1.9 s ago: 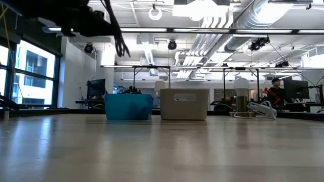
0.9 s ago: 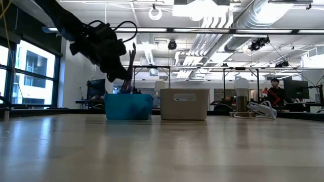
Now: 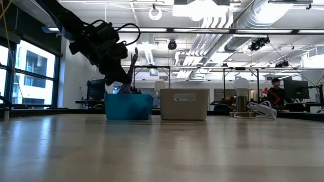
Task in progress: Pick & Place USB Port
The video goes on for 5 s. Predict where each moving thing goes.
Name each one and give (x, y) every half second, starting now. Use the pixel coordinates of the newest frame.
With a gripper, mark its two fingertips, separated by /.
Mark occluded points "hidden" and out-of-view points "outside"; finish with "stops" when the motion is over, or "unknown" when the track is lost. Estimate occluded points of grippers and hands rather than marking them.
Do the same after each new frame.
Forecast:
robot's left gripper: (130, 81)/(130, 81) (127, 85)/(127, 82) (136, 63)/(132, 56) (105, 2)/outside (80, 9)/(73, 5) (86, 25)/(79, 21) (88, 26)/(81, 21) (88, 39)/(81, 35) stops
robot's right gripper: outside outside outside outside outside (312, 4)/(304, 19) outside outside outside outside outside

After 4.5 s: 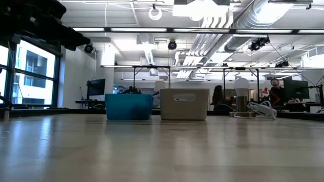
white coiled cable: hidden hidden hidden hidden hidden (299, 102) (238, 56) (201, 47) (184, 54) (184, 69) (184, 84)
robot's left gripper: (89, 40)/(82, 36) (89, 41)/(82, 37) (89, 42)/(82, 37) (88, 45)/(81, 40) (88, 45)/(81, 40) (87, 45)/(80, 41) (87, 47)/(79, 43) (84, 50)/(76, 46) stops
robot's right gripper: outside outside outside outside outside outside (227, 14)/(227, 14) (185, 20)/(185, 20) (171, 31)/(171, 31) (168, 59)/(168, 59) (171, 66)/(171, 66)

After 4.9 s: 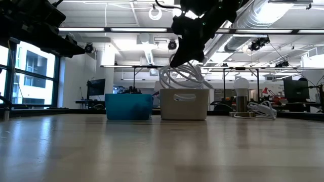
white coiled cable: (184, 81) (185, 96) stops
robot's left gripper: (84, 51)/(76, 47) (84, 51)/(76, 47) (84, 50)/(75, 47) (86, 23)/(76, 17) outside outside outside outside outside outside outside
robot's right gripper: (170, 65)/(170, 65) (170, 68)/(171, 70) (161, 50)/(162, 54) outside outside outside outside outside outside outside outside

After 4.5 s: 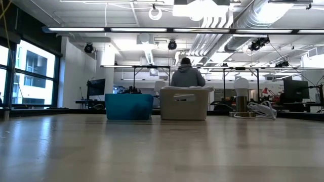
robot's left gripper: outside outside outside outside (11, 7)/outside outside outside outside outside (36, 18)/(21, 8) (33, 36)/(21, 30)

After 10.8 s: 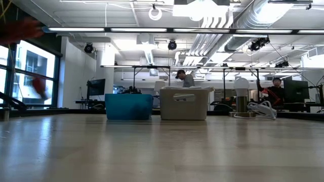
red USB cable: (13, 40) (88, 35) (130, 47) (130, 66) (129, 84) (129, 96) hidden hidden hidden hidden hidden
robot's left gripper: outside (103, 23)/(103, 23) (139, 37)/(139, 37) (147, 53)/(147, 53) (142, 77)/(142, 77) (130, 92)/(130, 92) (134, 93)/(136, 92) (145, 77)/(150, 73) (141, 4)/outside outside (91, 3)/(88, 3)

